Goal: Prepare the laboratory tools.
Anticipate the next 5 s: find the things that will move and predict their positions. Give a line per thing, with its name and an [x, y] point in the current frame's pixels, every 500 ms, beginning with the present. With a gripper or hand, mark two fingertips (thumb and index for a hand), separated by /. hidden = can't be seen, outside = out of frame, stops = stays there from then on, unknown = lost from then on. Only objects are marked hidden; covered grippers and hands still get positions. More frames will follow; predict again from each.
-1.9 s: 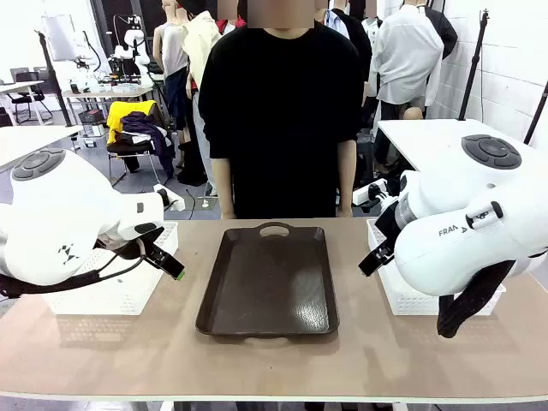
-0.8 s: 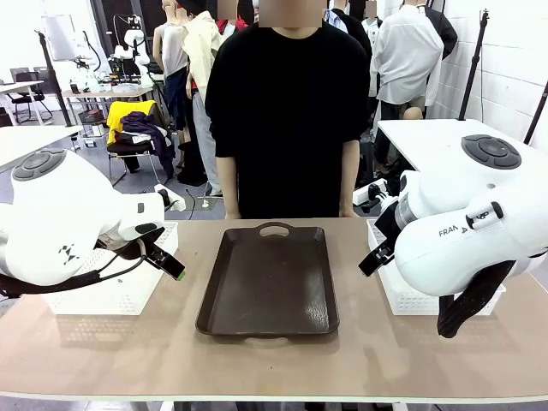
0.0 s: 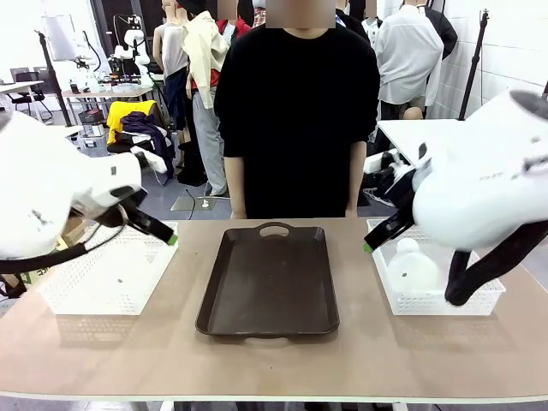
left gripper: [175, 241]/[171, 241] [139, 207]/[134, 210] [104, 175]/[108, 202] [96, 179]/[100, 210] [93, 185]/[97, 216] [95, 189]/[99, 219] stops
right gripper: [366, 249]/[369, 248] [406, 218]/[410, 220] [446, 202]/[455, 221] [450, 203]/[457, 224] [455, 201]/[457, 224] [457, 196]/[456, 221] [456, 197]/[456, 222] [456, 197]/[456, 222] [451, 193]/[455, 217] [426, 180]/[448, 204] [410, 205]/[440, 223]
hand on the left: [246, 233]/[240, 244] [243, 233]/[237, 244] [240, 233]/[234, 244] [237, 233]/[231, 245] [232, 235]/[226, 246] [226, 237]/[220, 248] stops
hand on the right: [344, 227]/[348, 239] [342, 228]/[347, 240] [339, 227]/[343, 239] [336, 226]/[341, 238] [356, 217]/[364, 222] [383, 197]/[399, 199] [376, 186]/[394, 203] [374, 188]/[390, 215] [366, 182]/[381, 209] [360, 181]/[376, 207] [361, 182]/[377, 208]

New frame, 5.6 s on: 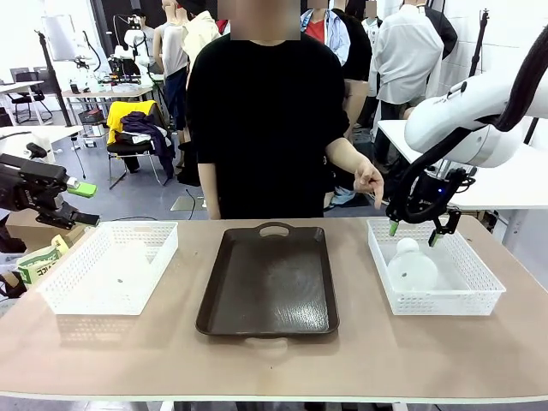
right gripper: [391, 235]/[431, 246] [396, 234]/[436, 243] [398, 235]/[440, 243] [392, 246]/[433, 252] [389, 248]/[430, 254] [386, 247]/[427, 252] [390, 251]/[429, 256] [397, 252]/[420, 255] stops
hand on the right: [363, 182]/[378, 208] [350, 185]/[359, 202] [338, 195]/[344, 205] [333, 224]/[339, 236] [328, 228]/[333, 240] stops

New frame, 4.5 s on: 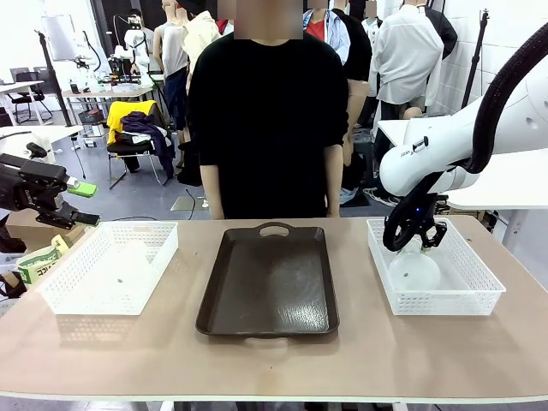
translucent white conical flask: [414, 268] [414, 268] [414, 268] [417, 265] [428, 262] [440, 258] [439, 252] [429, 247] [420, 241] [373, 223] [330, 242]
right gripper: [400, 251]/[424, 254] [400, 251]/[424, 254] [400, 251]/[424, 254] [402, 250]/[427, 252] [410, 244]/[437, 245] [419, 237]/[447, 239] [417, 230]/[445, 232] [409, 222]/[437, 224] [401, 215]/[429, 216] [352, 199]/[379, 199] [304, 220]/[331, 218]
hand on the left: [226, 237]/[220, 248] [226, 237]/[220, 248] [224, 236]/[218, 247] [228, 228]/[222, 241] [233, 215]/[228, 230] [238, 201]/[235, 219] [241, 196]/[238, 215] [242, 196]/[238, 214] [242, 195]/[239, 214] [245, 196]/[241, 214] [246, 192]/[231, 199]

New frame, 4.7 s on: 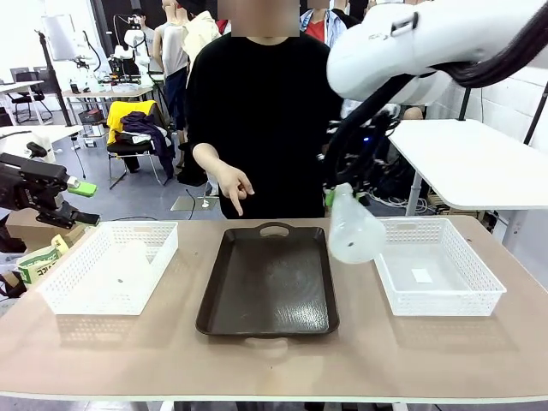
translucent white conical flask: [354, 228] [313, 252] [287, 266] [283, 265] stops
right gripper: [329, 205]/[357, 203] [288, 231]/[313, 228] [262, 247]/[285, 243] [259, 247]/[282, 243] stops
hand on the left: [244, 197]/[241, 215] [247, 189]/[225, 188] [244, 183]/[213, 171] [233, 182]/[207, 171] [235, 183]/[210, 173] [232, 195]/[211, 174] [224, 195]/[191, 180] [221, 202]/[176, 199] [225, 208]/[182, 219] [228, 212]/[200, 231] [228, 211]/[214, 224]
hand on the right: [323, 229]/[328, 241] [324, 229]/[330, 241] [326, 229]/[331, 241] [328, 229]/[333, 241] [334, 228]/[339, 240] [335, 227]/[340, 239] [331, 228]/[337, 240] [327, 229]/[332, 241] stops

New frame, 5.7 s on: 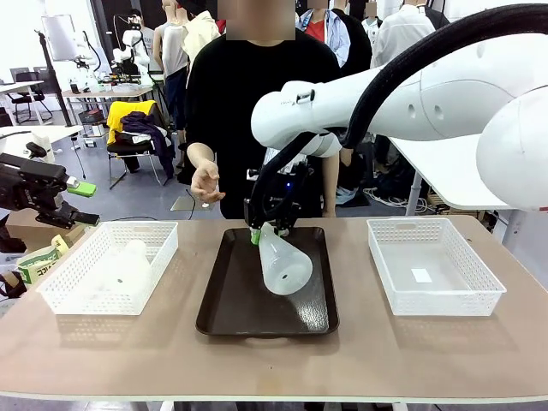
translucent white conical flask: [283, 261] [278, 250] [273, 238] [270, 234] [268, 233] [264, 218] [260, 213] [257, 222] [257, 229] [263, 234] [266, 237]
right gripper: [255, 243]/[277, 237] [251, 229]/[266, 222] [247, 215]/[254, 207] [245, 211]/[250, 203] [243, 212]/[247, 203] [250, 198]/[251, 189] [252, 193]/[253, 184] [250, 202]/[251, 192] [250, 209]/[251, 199] [253, 211]/[254, 199] [257, 215]/[257, 197]
hand on the left: [224, 194]/[217, 177] [226, 209]/[219, 206] [228, 223]/[221, 235] [236, 226]/[230, 238] [244, 230]/[238, 241] [247, 232]/[241, 243] [249, 233]/[243, 245] stops
hand on the right: [322, 229]/[327, 241] [324, 229]/[329, 241] [326, 229]/[331, 241] [336, 228]/[341, 240] [344, 229]/[348, 241] [349, 231]/[353, 242] [352, 233]/[356, 244] outside outside outside outside

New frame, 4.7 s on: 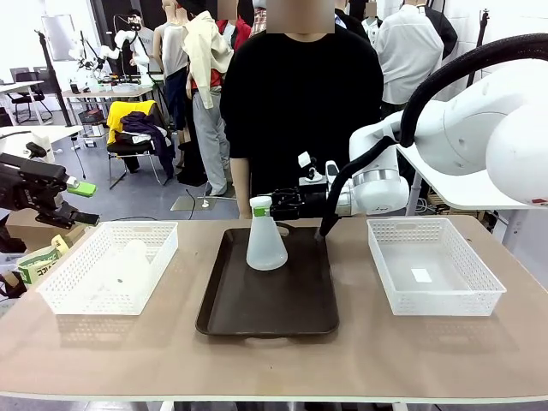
right gripper: [253, 212]/[254, 199] [258, 217]/[258, 198] [260, 220]/[260, 200] [261, 222]/[260, 201] [263, 222]/[262, 201] [292, 216]/[293, 201] [330, 208]/[338, 194] [338, 200]/[351, 187] stops
hand on the left: [252, 234]/[246, 245] [253, 234]/[247, 245] [252, 233]/[246, 245] [251, 233]/[245, 244] [244, 230]/[238, 242] [235, 225]/[228, 240] [228, 213]/[222, 224] [197, 188]/[190, 189] [142, 170]/[130, 169] [142, 199]/[125, 218] [144, 195]/[128, 216]

